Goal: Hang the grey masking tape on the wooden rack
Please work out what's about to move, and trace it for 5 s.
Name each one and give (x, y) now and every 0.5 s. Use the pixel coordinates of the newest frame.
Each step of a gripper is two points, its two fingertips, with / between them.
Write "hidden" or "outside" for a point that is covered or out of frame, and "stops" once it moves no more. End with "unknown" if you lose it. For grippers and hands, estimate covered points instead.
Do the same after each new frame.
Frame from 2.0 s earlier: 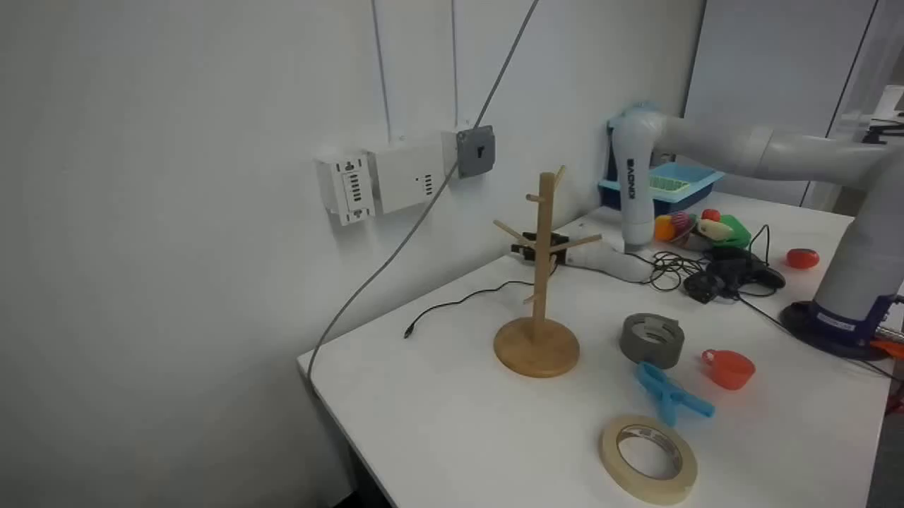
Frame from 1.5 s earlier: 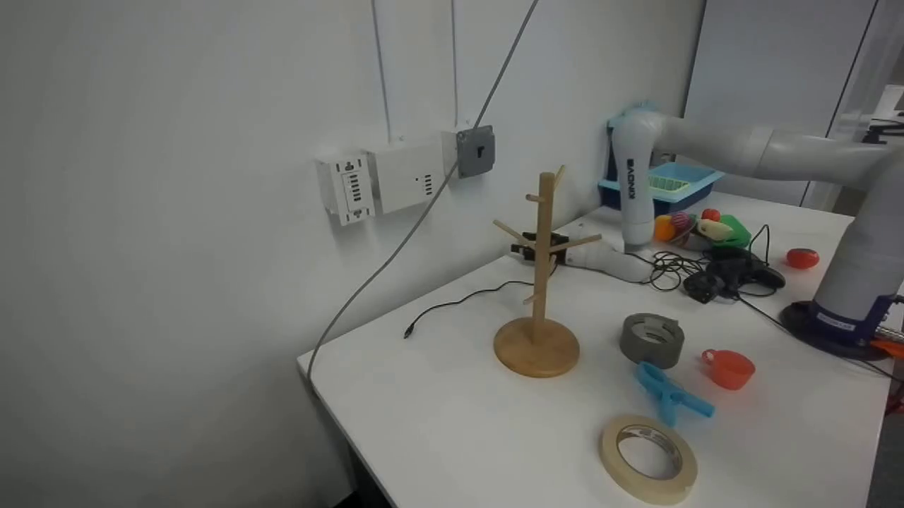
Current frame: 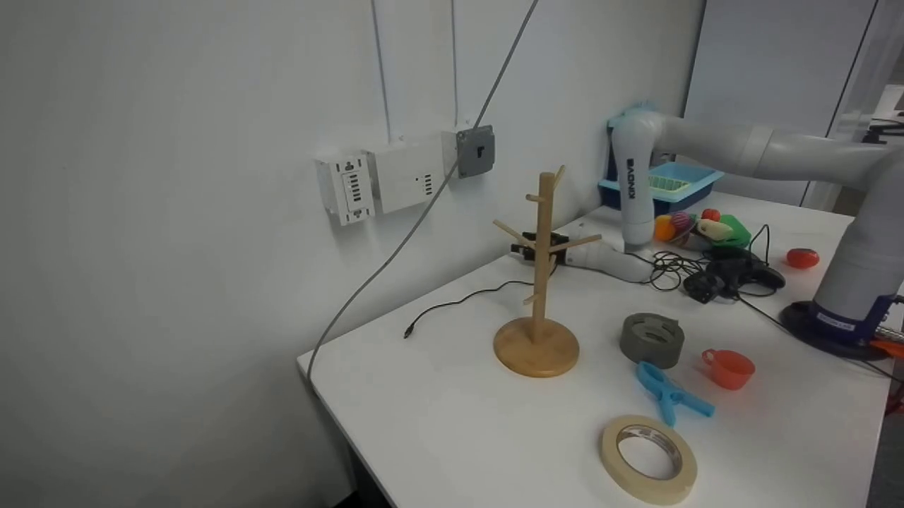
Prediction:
gripper: outside outside outside outside/(901, 260) (862, 207)/(826, 232) (845, 203)/(805, 225) (842, 208)/(801, 230) (812, 229)/(771, 247) (783, 240)/(746, 258) (782, 249)/(745, 268) (768, 278)/(734, 299)

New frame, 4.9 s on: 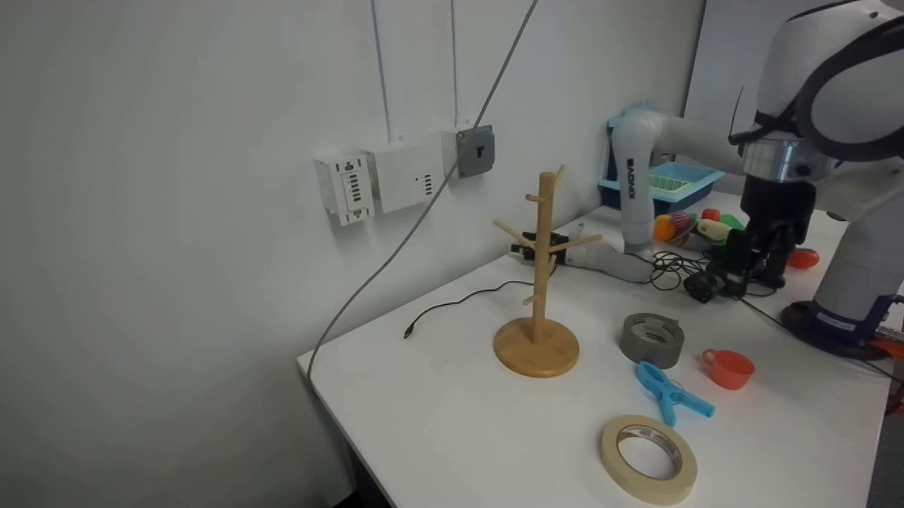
grey tape roll: (651, 340) (651, 340) (651, 340) (651, 340) (651, 340) (651, 340) (652, 339) (652, 339) (654, 333) (656, 320) (664, 292)
gripper: (774, 273)/(738, 293) (752, 284)/(720, 304) (747, 283)/(715, 303) (743, 303)/(711, 324) (721, 302)/(690, 322) (707, 308)/(678, 328) (691, 311)/(663, 331) (679, 324)/(661, 337) (671, 327)/(666, 331) (675, 313)/(669, 317) (683, 287)/(678, 291)

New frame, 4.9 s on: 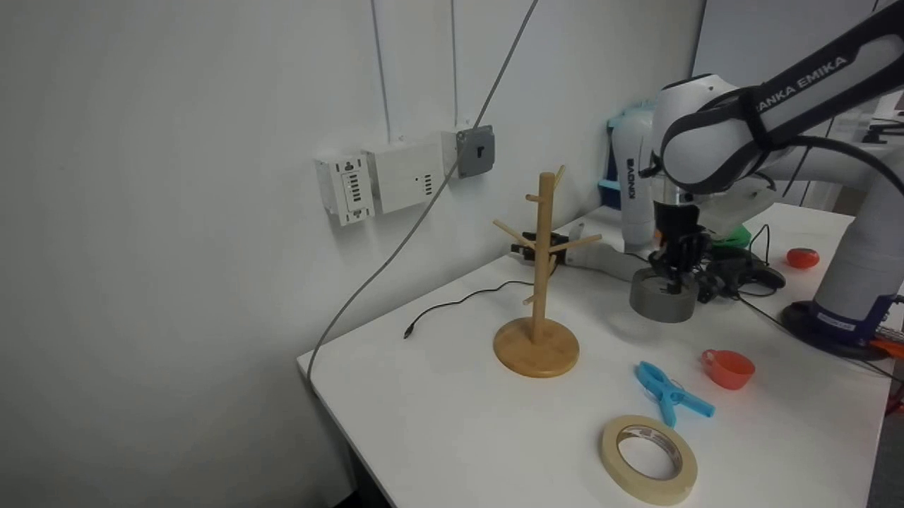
grey tape roll: (662, 295) (674, 271) (672, 241) (659, 223) (647, 219) (637, 218) (628, 224) (614, 240) (589, 251) (573, 262) (574, 268)
gripper: (682, 290)/(676, 294) (692, 266)/(686, 270) (690, 236)/(683, 240) (675, 218)/(669, 222) (662, 213)/(656, 216) (648, 213)/(643, 216) (640, 218)/(634, 222) (627, 237)/(622, 241) (610, 243)/(605, 247) (613, 241)/(596, 254) (621, 235)/(596, 253)

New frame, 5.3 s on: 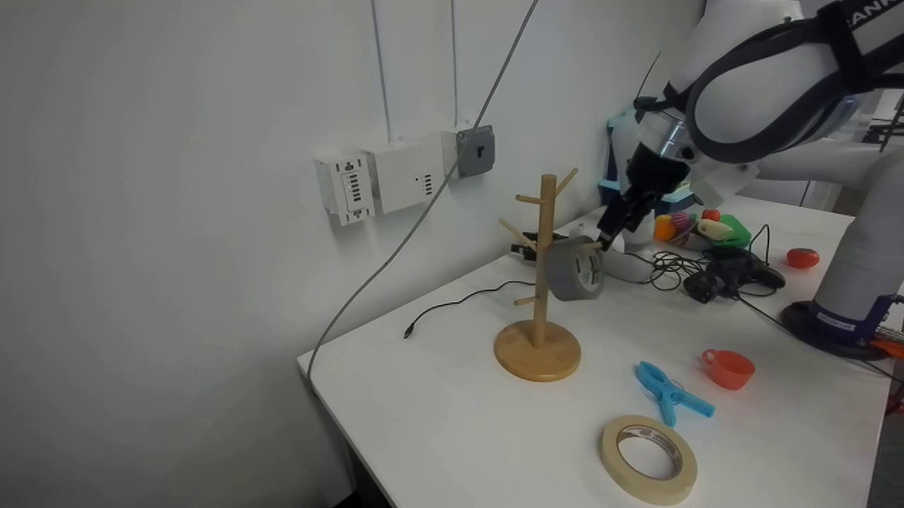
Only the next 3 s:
gripper: (628, 230)/(602, 248) (651, 220)/(626, 238) (675, 208)/(651, 227) (688, 206)/(667, 228) (686, 213)/(670, 236) (686, 221)/(671, 246) (686, 221)/(671, 246)

